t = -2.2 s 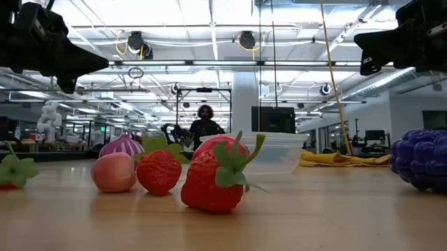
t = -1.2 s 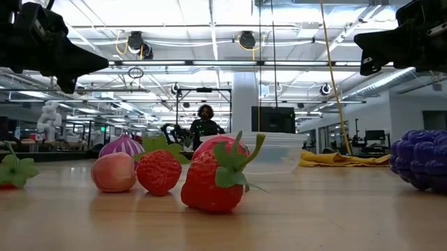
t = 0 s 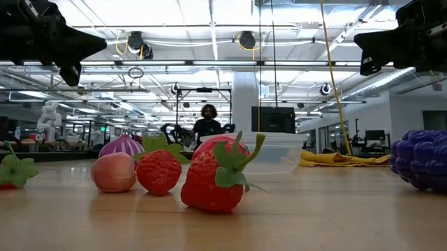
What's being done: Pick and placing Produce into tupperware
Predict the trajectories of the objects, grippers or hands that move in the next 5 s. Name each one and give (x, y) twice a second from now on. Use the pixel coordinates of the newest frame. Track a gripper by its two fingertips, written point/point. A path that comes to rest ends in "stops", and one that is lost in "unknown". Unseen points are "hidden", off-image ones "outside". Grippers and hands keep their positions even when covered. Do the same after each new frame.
robot's left gripper: (108, 47)/(107, 44) (110, 57)/(110, 55) (117, 46)/(117, 44) (133, 71)/(134, 70) (151, 70)/(151, 69) (155, 92)/(154, 91) (144, 108)/(144, 106) (141, 119)/(140, 118) (136, 124)/(134, 122) (144, 129)/(134, 119) (142, 136)/(120, 122)
robot's right gripper: (356, 43)/(356, 43) (359, 25)/(359, 25) (354, 13)/(354, 13) (354, 13)/(354, 13) (354, 13)/(354, 13) (353, 17)/(353, 17) stops

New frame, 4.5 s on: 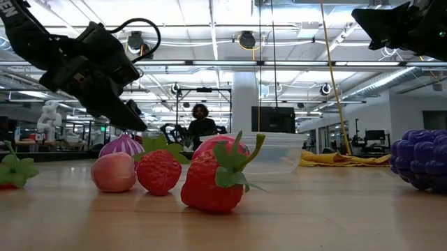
purple striped onion: (122, 153) (122, 153) (122, 153) (160, 153) (173, 153) (171, 153) (171, 153) (171, 153) (181, 152) (193, 152) (198, 152)
robot's left gripper: (144, 129)/(134, 119) (142, 136)/(120, 122) (143, 139)/(118, 126) (142, 160)/(115, 151) (153, 156)/(128, 147) (157, 151)/(133, 142) (162, 147)/(142, 140) (165, 140)/(143, 131) (178, 155)/(160, 150) (184, 155)/(166, 149) (185, 156)/(173, 152)

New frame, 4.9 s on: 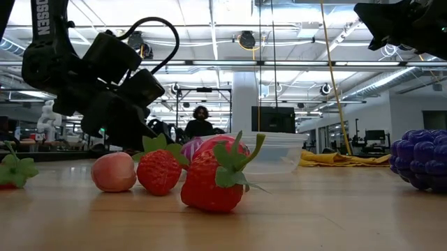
robot's left gripper: (184, 157)/(171, 153) (186, 155)/(176, 151) (193, 153)/(186, 148) (196, 150)/(191, 145) (196, 152)/(195, 146) (196, 151)/(194, 146) (204, 164)/(204, 161) (212, 176)/(213, 176) (207, 180)/(207, 181) (197, 172)/(197, 175) (200, 167)/(202, 169)

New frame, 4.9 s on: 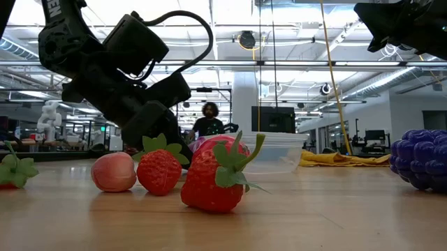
purple striped onion: (203, 151) (205, 151) (204, 151) (199, 140) (191, 115) (201, 97) (211, 95) (217, 90) (226, 94) (242, 114) (239, 125)
robot's left gripper: (200, 168)/(202, 170) (202, 165)/(205, 166) (202, 165)/(205, 165) (192, 159)/(195, 160) (184, 123)/(188, 122) (203, 103)/(210, 101) (212, 101)/(219, 100) (219, 99)/(220, 92) (228, 106)/(226, 99) (242, 125)/(240, 119) (237, 134)/(235, 129)

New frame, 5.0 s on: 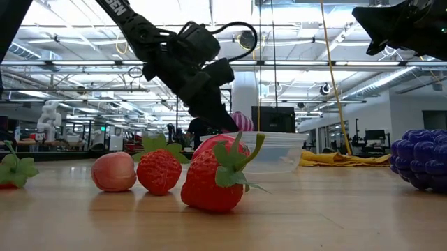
purple striped onion: (239, 125) (240, 129) (237, 132) (235, 135) (232, 136) (233, 134) (235, 130) (234, 130) (236, 128) hidden hidden
clear plastic tupperware: (254, 153) (254, 153) (254, 153) (247, 152) (247, 152) (245, 152) stops
robot's left gripper: (237, 134)/(235, 129) (237, 139)/(235, 135) (235, 141)/(234, 138) (232, 142)/(235, 141) (231, 144)/(233, 141) (227, 145)/(228, 143) (230, 138)/(230, 136) (230, 138)/(230, 136) (234, 127)/(234, 126) (233, 128)/(232, 126) (246, 82)/(247, 76)

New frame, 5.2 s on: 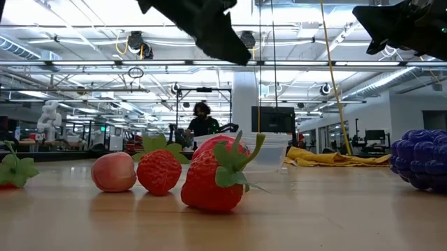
robot's left gripper: (244, 63)/(247, 57) (225, 44)/(228, 35) (178, 45)/(181, 35) (167, 60)/(168, 48) (164, 68)/(165, 55) (164, 68)/(165, 56) (164, 68)/(165, 55) stops
robot's right gripper: (353, 16)/(353, 16) (353, 15)/(353, 15) (354, 13)/(354, 13) (355, 14)/(355, 14) (360, 9)/(360, 9) (364, 6)/(364, 6) (350, 1)/(350, 1) (362, 23)/(355, 29) (367, 41)/(340, 62) (401, 34)/(359, 63) (406, 35)/(362, 63)

